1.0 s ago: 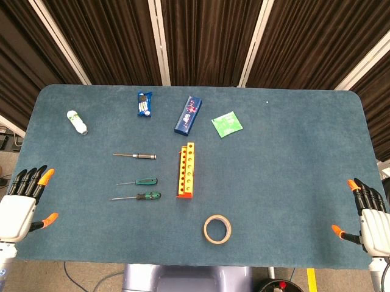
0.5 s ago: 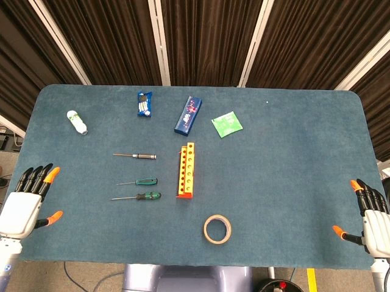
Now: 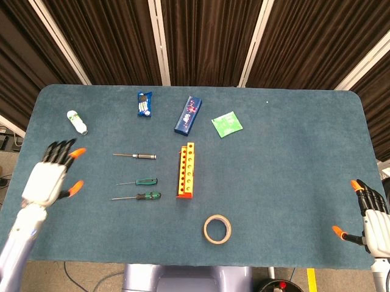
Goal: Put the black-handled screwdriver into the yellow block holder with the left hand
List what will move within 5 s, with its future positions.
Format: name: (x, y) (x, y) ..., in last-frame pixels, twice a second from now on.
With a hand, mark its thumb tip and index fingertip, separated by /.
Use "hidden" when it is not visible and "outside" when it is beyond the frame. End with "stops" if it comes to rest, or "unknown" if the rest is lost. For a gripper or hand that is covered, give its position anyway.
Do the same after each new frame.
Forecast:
black-handled screwdriver: (136, 156) (136, 156) (136, 156) (136, 156) (136, 156) (136, 156) (147, 151) (174, 142) (190, 140) (190, 145) (191, 149)
left hand: (82, 181)/(85, 149) (123, 155)/(127, 136) (139, 155)/(139, 145) (145, 158)/(146, 150) (149, 159)/(149, 153) (149, 159)/(149, 154) (160, 153)/(159, 148) (182, 143)/(180, 137) (195, 141)/(191, 134) (195, 146)/(191, 139) (196, 151)/(192, 144)

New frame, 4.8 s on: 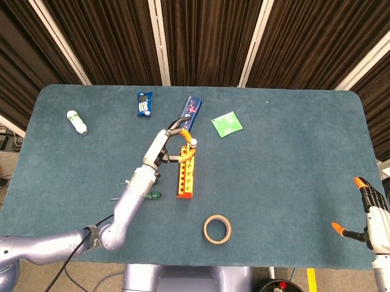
black-handled screwdriver: (190, 148) (192, 151) (194, 153) (193, 157) (192, 159) (191, 160) (191, 162) stops
left hand: (195, 150)/(191, 142) (197, 153)/(193, 145) (199, 154)/(195, 147) (197, 159)/(193, 151) (195, 161)/(192, 154) (194, 162)/(191, 156) (194, 163)/(191, 157) (194, 164)/(190, 156) (192, 165)/(192, 146) (191, 165)/(192, 134) (167, 171)/(168, 130)

